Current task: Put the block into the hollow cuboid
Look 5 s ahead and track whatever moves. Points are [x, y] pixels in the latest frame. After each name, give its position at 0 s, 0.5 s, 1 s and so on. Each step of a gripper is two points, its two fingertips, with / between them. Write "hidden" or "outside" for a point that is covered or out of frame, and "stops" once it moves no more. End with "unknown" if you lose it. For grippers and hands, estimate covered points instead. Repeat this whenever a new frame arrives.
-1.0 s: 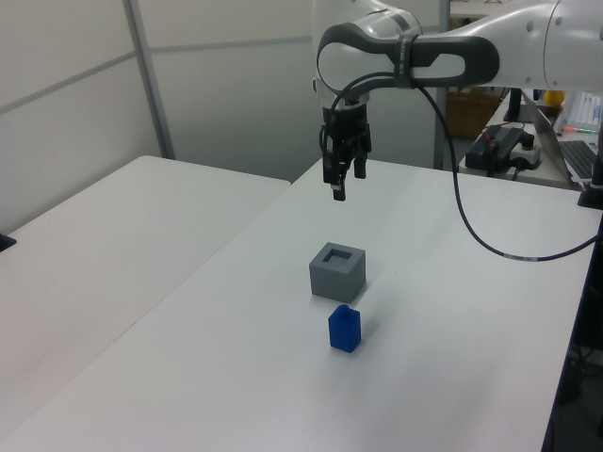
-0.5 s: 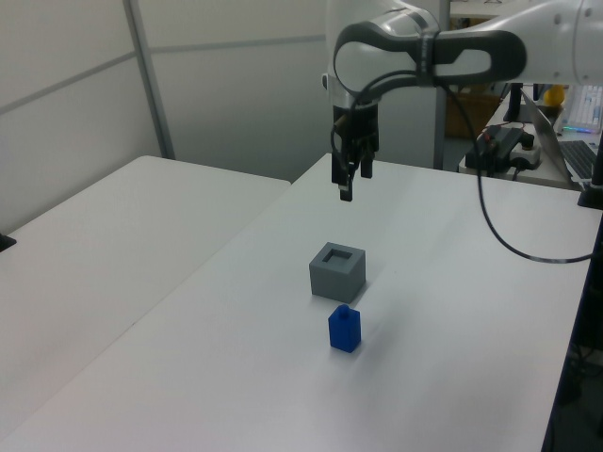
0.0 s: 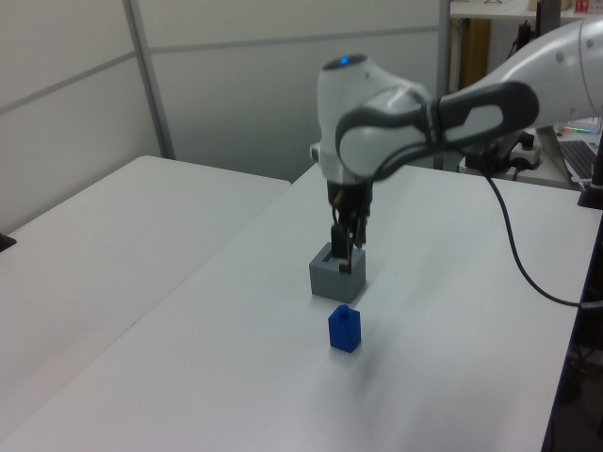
blue block: [345, 329] [345, 329] [345, 329] [344, 327] [325, 290] [326, 247] [336, 228] [343, 235] [340, 240] [340, 245] [339, 248]
gripper: [360, 240]/[346, 266] [360, 284]/[347, 312] [361, 309]/[349, 338] [355, 318]/[348, 334] [338, 293]/[329, 308] [334, 232]/[322, 245] [350, 221]/[339, 233] [354, 229]/[344, 241] [351, 233]/[341, 245] [353, 238]/[343, 250] [355, 234]/[341, 252]

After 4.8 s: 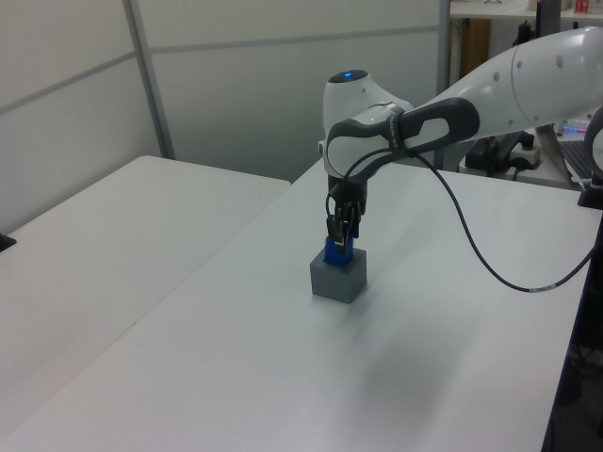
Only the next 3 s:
gripper: [353, 238]/[342, 252] [350, 224]/[333, 246] [359, 194]/[342, 215] [353, 193]/[334, 215] [350, 201]/[331, 223] [351, 199]/[332, 221] [353, 194]/[334, 216]

